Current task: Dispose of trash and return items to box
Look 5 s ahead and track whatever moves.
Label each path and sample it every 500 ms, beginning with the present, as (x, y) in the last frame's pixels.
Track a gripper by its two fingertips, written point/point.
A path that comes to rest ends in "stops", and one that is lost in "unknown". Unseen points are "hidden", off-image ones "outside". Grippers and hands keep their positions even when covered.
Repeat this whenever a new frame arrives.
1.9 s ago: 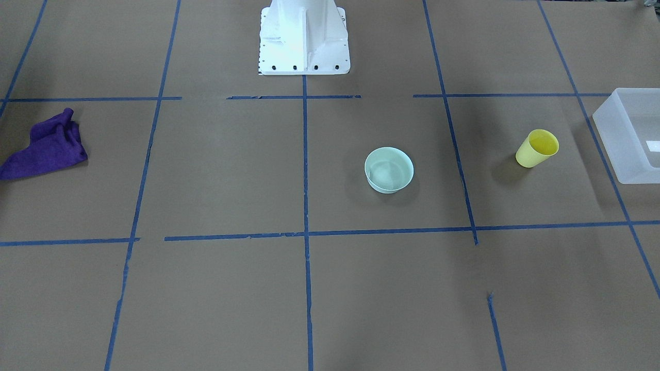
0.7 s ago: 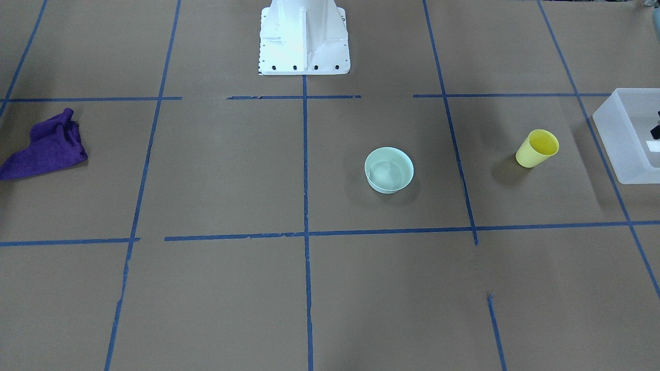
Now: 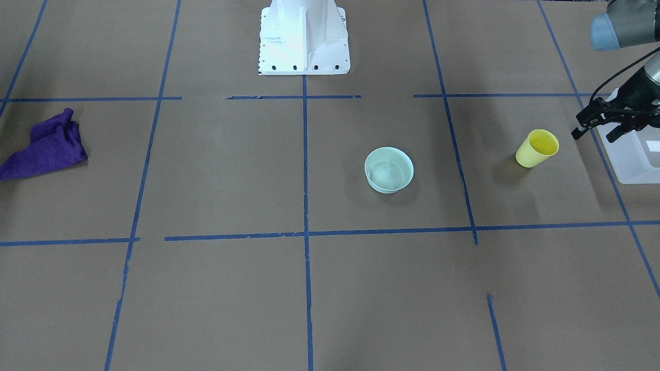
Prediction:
yellow cup: (536, 148) (536, 148) (536, 148) (536, 148) (536, 148) (534, 144) (564, 145) (605, 148) (646, 151) hidden hidden
robot's left gripper: (607, 140)/(575, 137) (586, 144)/(555, 142) (575, 145)/(544, 143) (568, 146)/(540, 144) (554, 148)/(547, 147) (549, 145)/(548, 145) (568, 137)/(567, 137) (610, 139)/(609, 139) outside outside outside
robot's right gripper: outside outside outside outside outside outside outside outside (19, 154)/outside (54, 146)/(18, 155) (70, 137)/(35, 147)

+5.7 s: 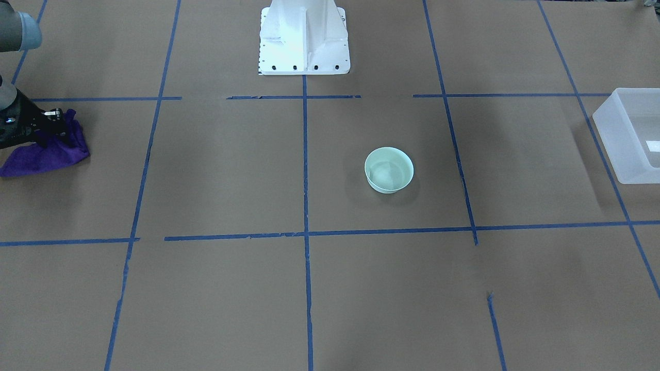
yellow cup: hidden hidden hidden hidden hidden (652, 123) (650, 124) (645, 128) (640, 132) stops
purple cloth: (49, 148) (48, 148) (47, 149) (34, 150) (21, 151) (10, 155) (4, 162) hidden hidden hidden hidden
robot's left gripper: outside outside outside outside outside outside outside (654, 132)/(652, 132) outside/(646, 135) outside/(651, 126) outside
robot's right gripper: (68, 139)/(44, 145) (62, 141)/(59, 142) (45, 137)/(42, 138) (6, 119)/(3, 120) outside outside outside outside outside outside outside

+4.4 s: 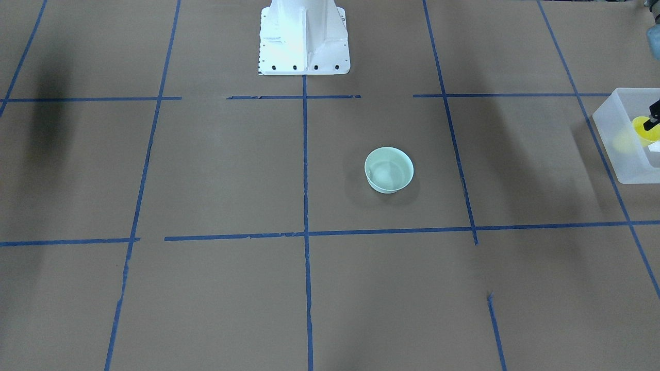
pale green bowl: (389, 170) (389, 170) (389, 170) (389, 170) (389, 170) (389, 170) (389, 170) (389, 169) (390, 167) (402, 163) (458, 163)
robot's left gripper: outside/(647, 128) outside (646, 137)/(606, 132) (576, 145)/(542, 140) (519, 147)/(487, 143) (462, 149)/(431, 148) (436, 156)/(405, 159) (424, 163)/(396, 167) (411, 167)/(404, 167) (412, 162)/(411, 162) (457, 159)/(456, 159)

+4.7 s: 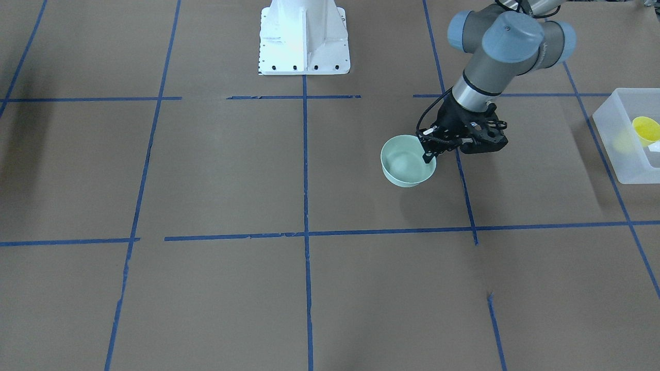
pale green bowl: (408, 161) (490, 164) (571, 167) hidden hidden hidden hidden hidden hidden hidden hidden
robot's left gripper: (426, 161)/(425, 161) (484, 161)/(483, 161) (578, 167)/(576, 167) outside outside outside outside outside outside outside outside

